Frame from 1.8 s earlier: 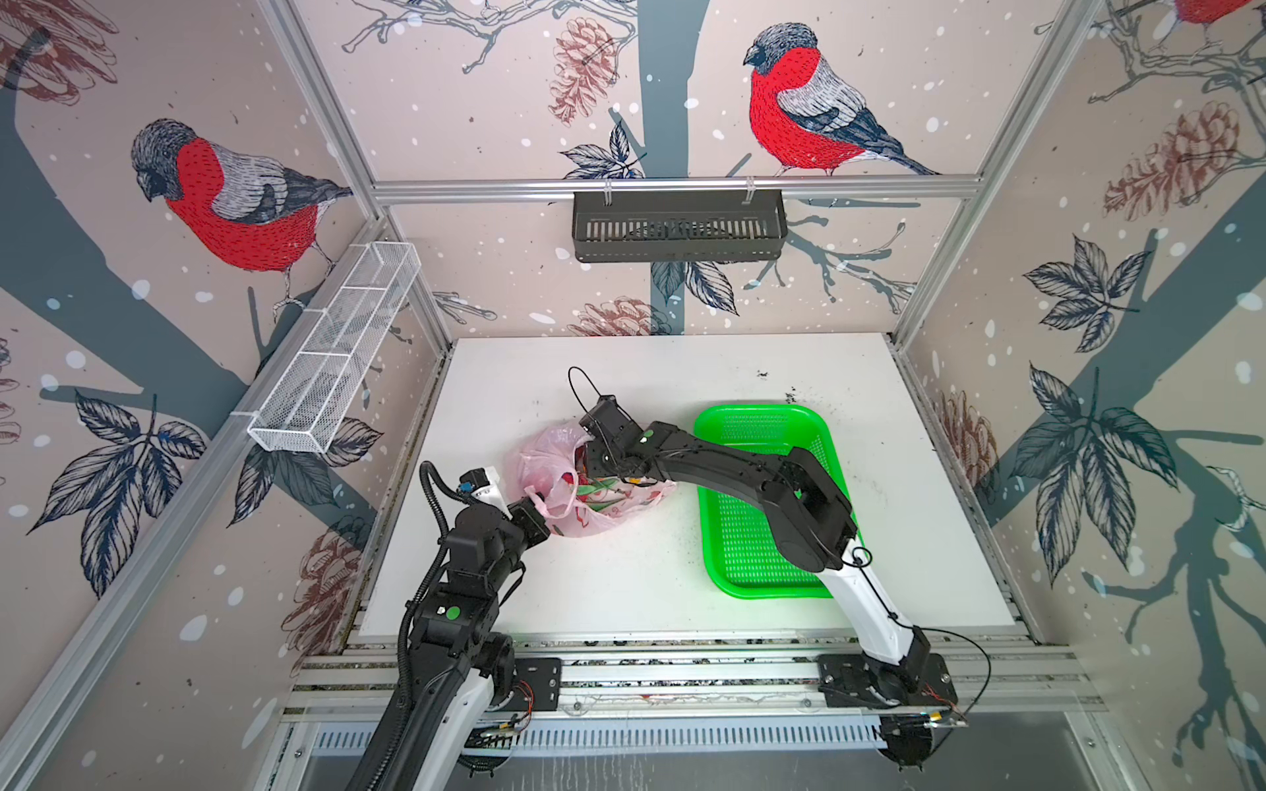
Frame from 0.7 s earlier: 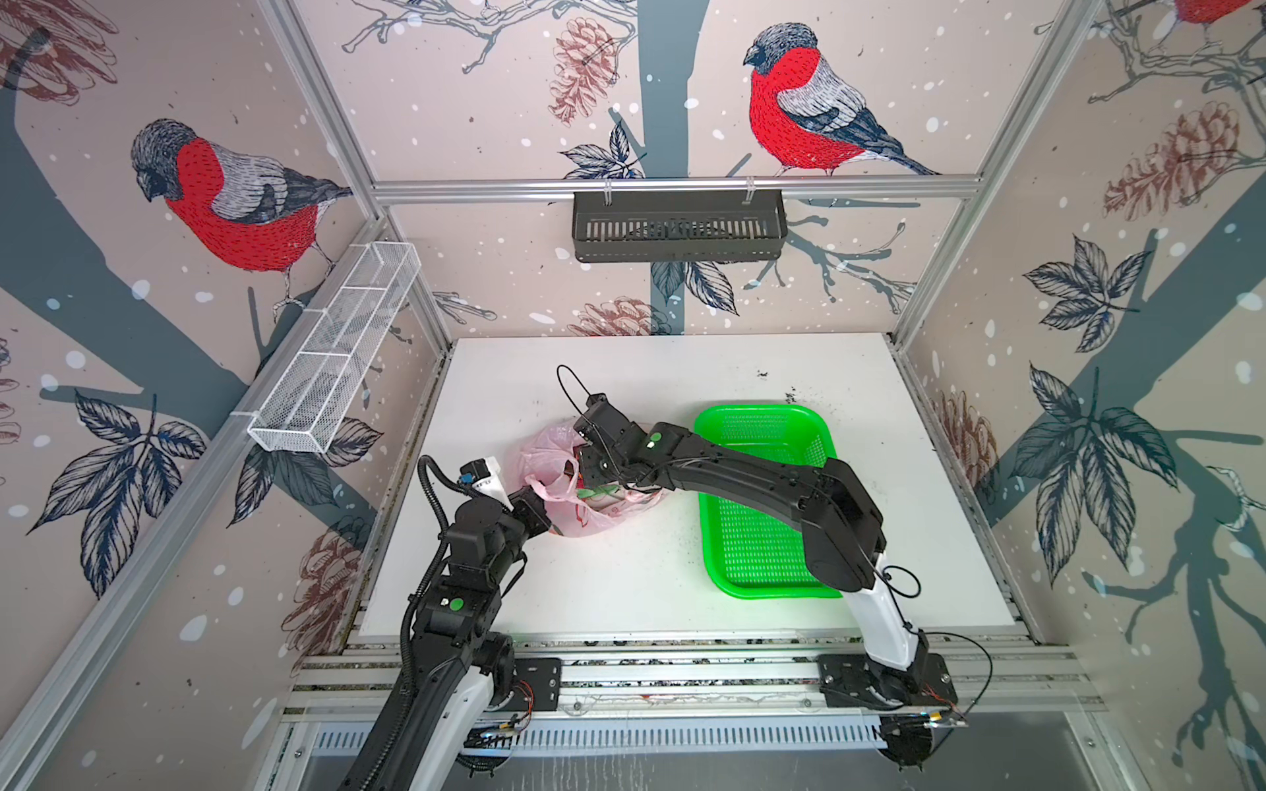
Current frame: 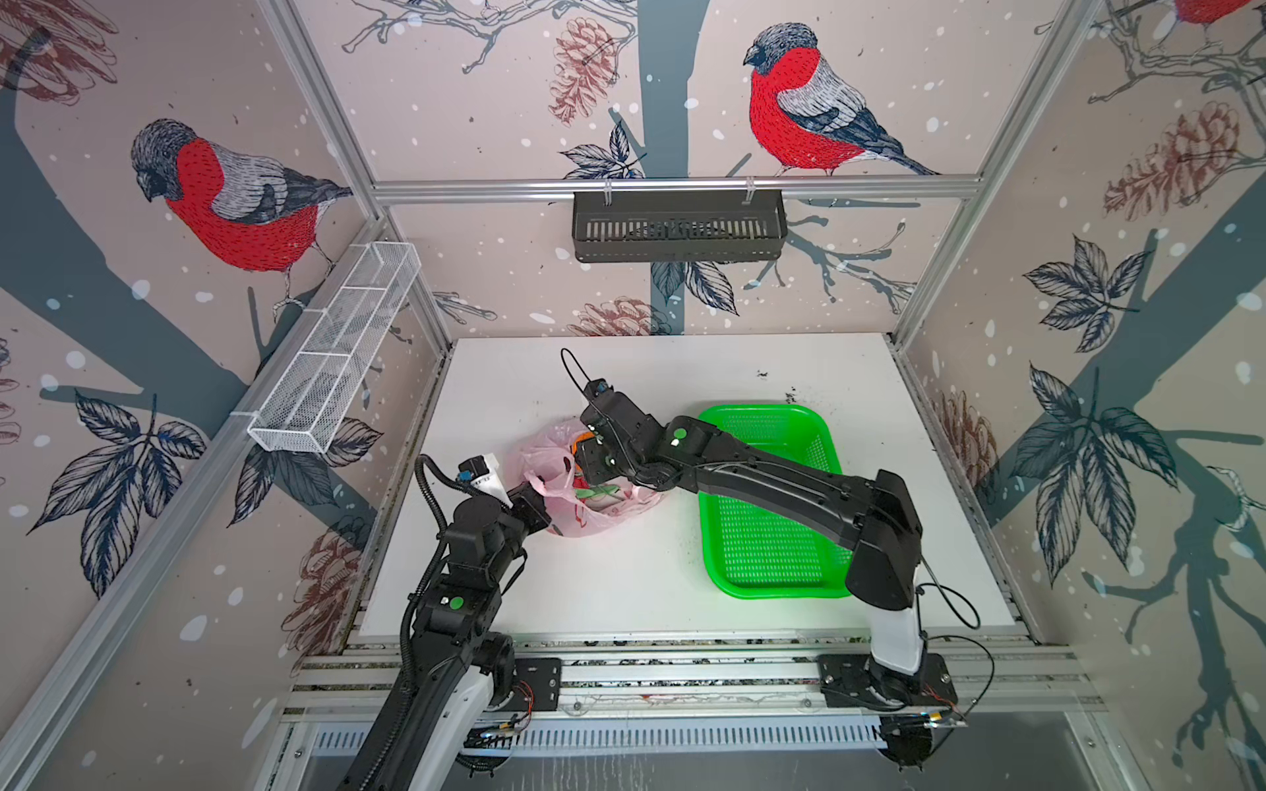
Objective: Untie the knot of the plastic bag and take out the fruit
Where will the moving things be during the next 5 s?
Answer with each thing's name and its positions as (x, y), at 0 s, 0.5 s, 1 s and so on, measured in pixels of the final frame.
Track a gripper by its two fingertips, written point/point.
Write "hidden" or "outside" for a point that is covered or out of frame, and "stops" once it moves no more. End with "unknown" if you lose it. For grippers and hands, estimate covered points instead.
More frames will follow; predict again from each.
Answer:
orange fruit: (583, 449) (592, 428) (599, 407) (603, 390) hidden hidden hidden hidden hidden (724, 453) (723, 453)
right gripper: (576, 443)/(589, 477) (583, 426)/(597, 458) (590, 408)/(603, 439) (609, 396)/(620, 426) (679, 410)/(682, 439) (733, 423)/(731, 450) (727, 430)/(725, 457) (722, 435)/(720, 463) stops

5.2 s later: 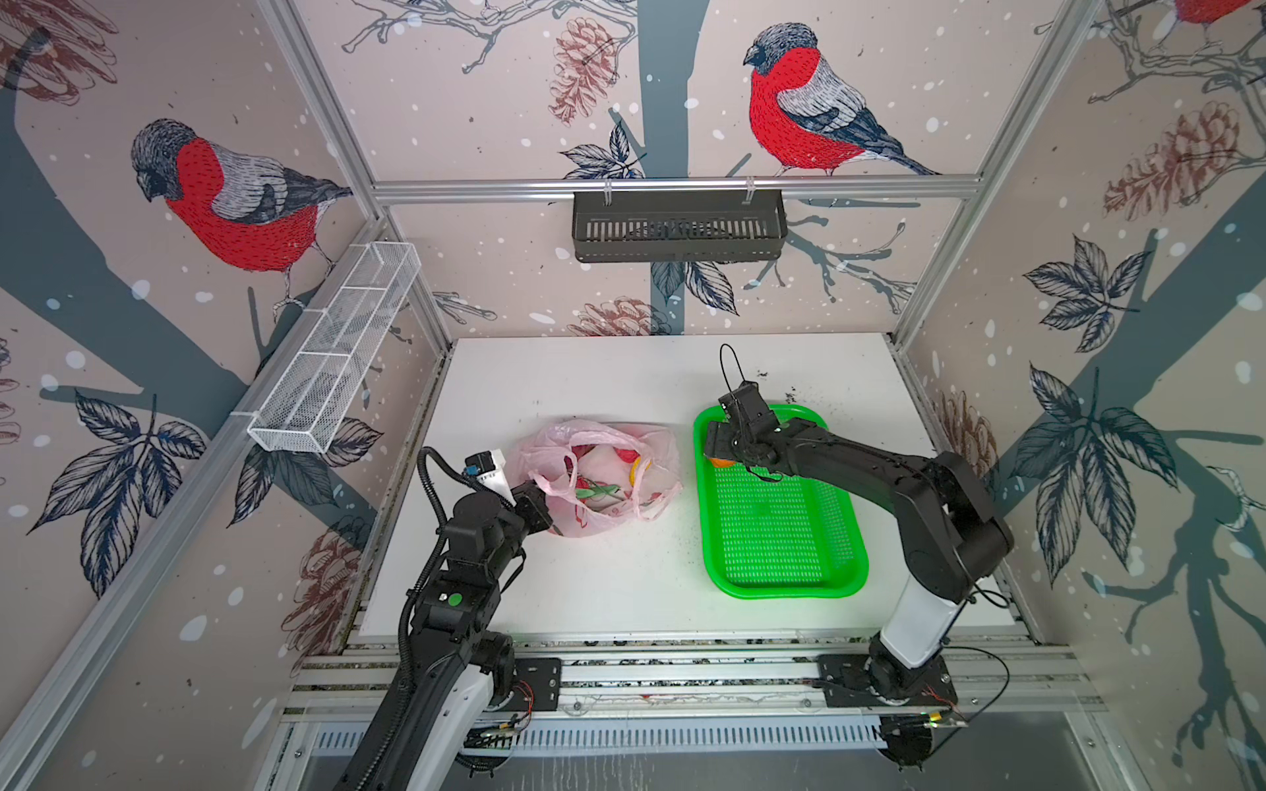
right gripper: (714, 425)/(710, 457) (692, 395)/(690, 427) (583, 419)/(599, 461) (581, 446)/(596, 480) (587, 456)/(603, 486) (599, 459)/(615, 484) (592, 459)/(610, 489) (597, 463)/(615, 490) stops

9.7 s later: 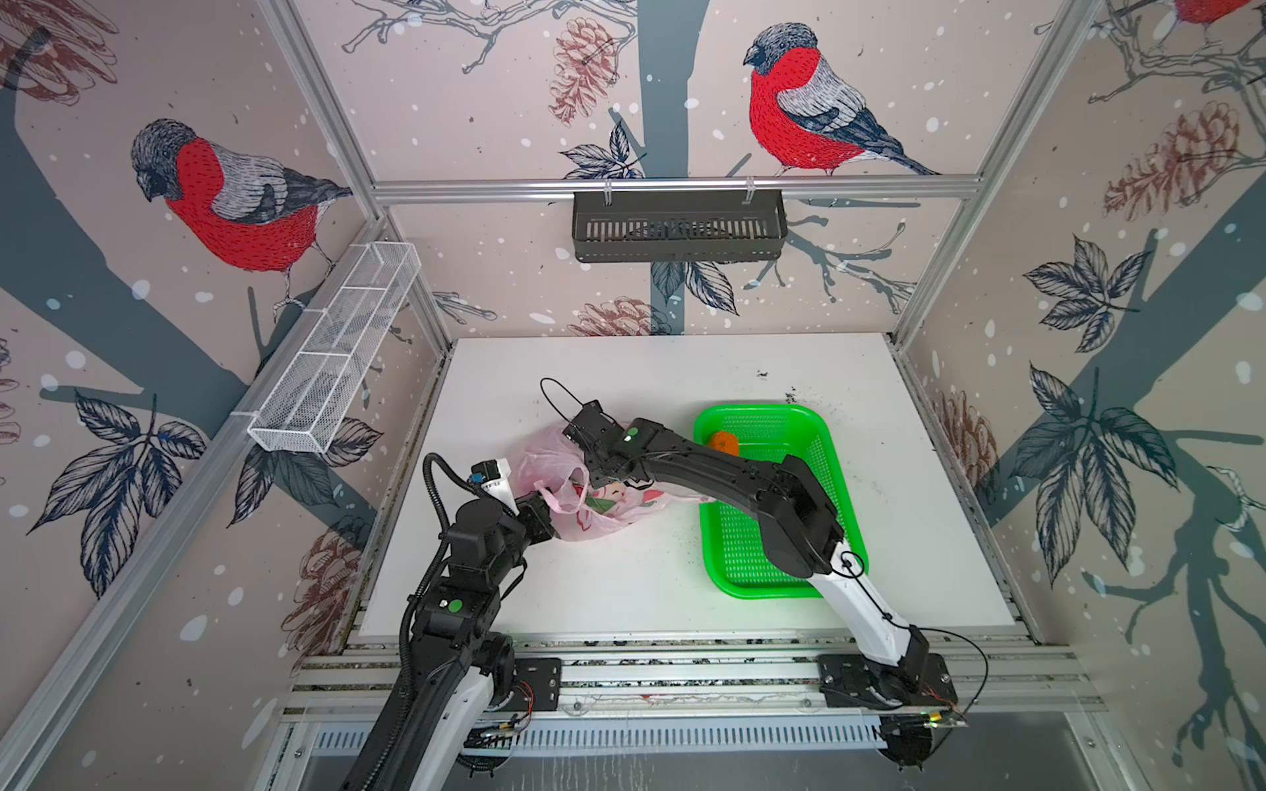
yellow fruit: hidden hidden hidden (599, 449) hidden hidden (764, 451) stops
right gripper: (586, 463)/(595, 486) (584, 453)/(595, 479) (586, 443)/(598, 472) (616, 423)/(626, 455) (669, 406)/(676, 439) (706, 417)/(710, 448) (742, 429)/(743, 457) stops

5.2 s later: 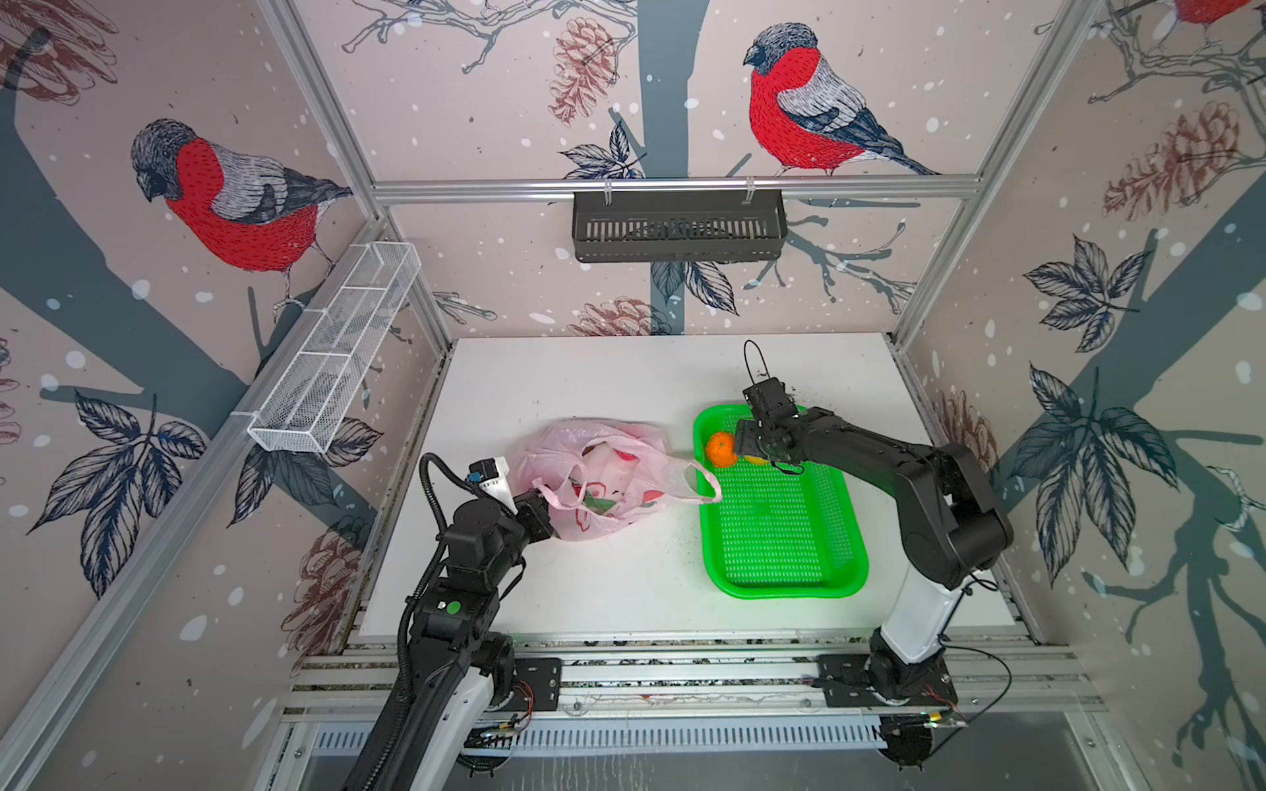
right gripper: (742, 425)/(740, 457) (734, 418)/(734, 450) (718, 401)/(718, 436) (633, 432)/(637, 465) (591, 458)/(598, 487) (587, 456)/(597, 481) (589, 442)/(602, 466) (585, 448)/(599, 472) (587, 446)/(601, 469) stops

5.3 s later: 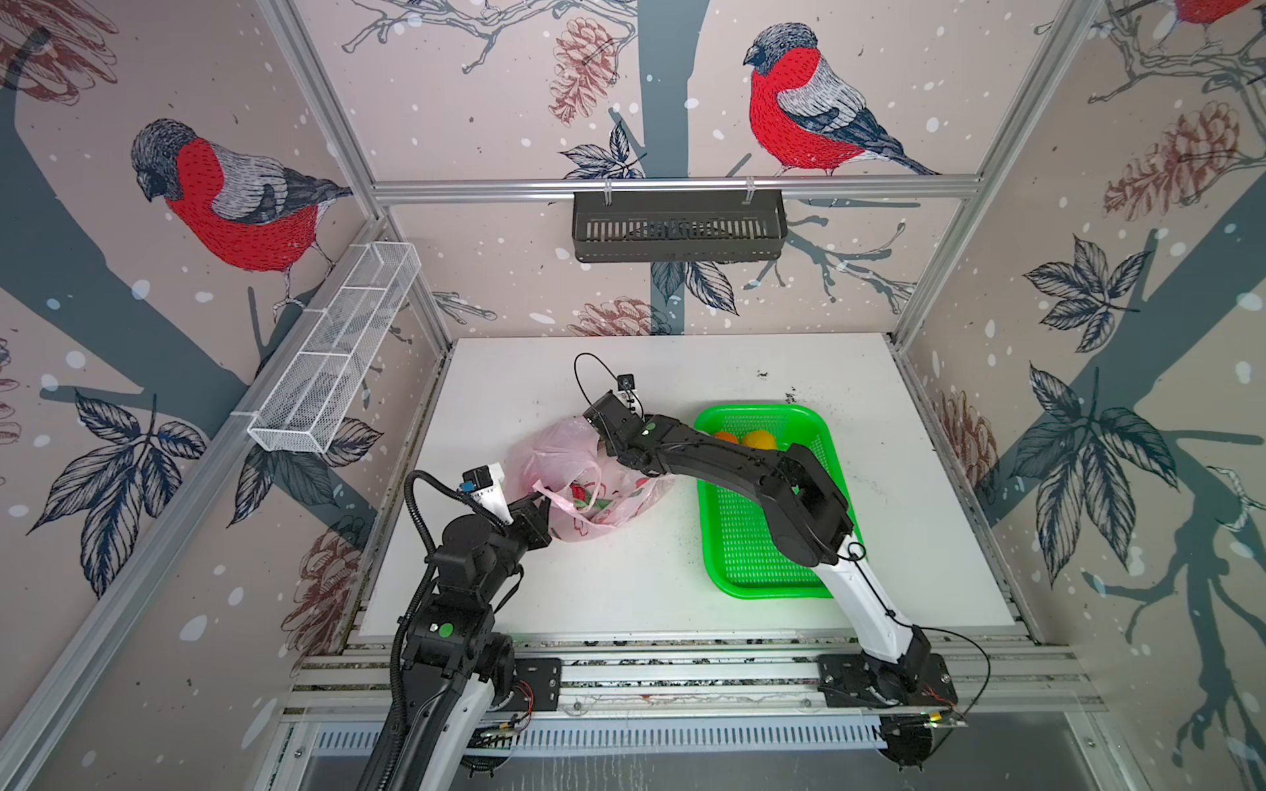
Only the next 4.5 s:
right gripper: (594, 437)/(607, 461) (597, 435)/(609, 459) (597, 435)/(609, 461) (598, 436)/(609, 461) (597, 443)/(607, 466) (591, 451)/(601, 476) (586, 449)/(595, 478) (622, 433)/(631, 465) (680, 419)/(687, 453) (764, 421)/(767, 456)

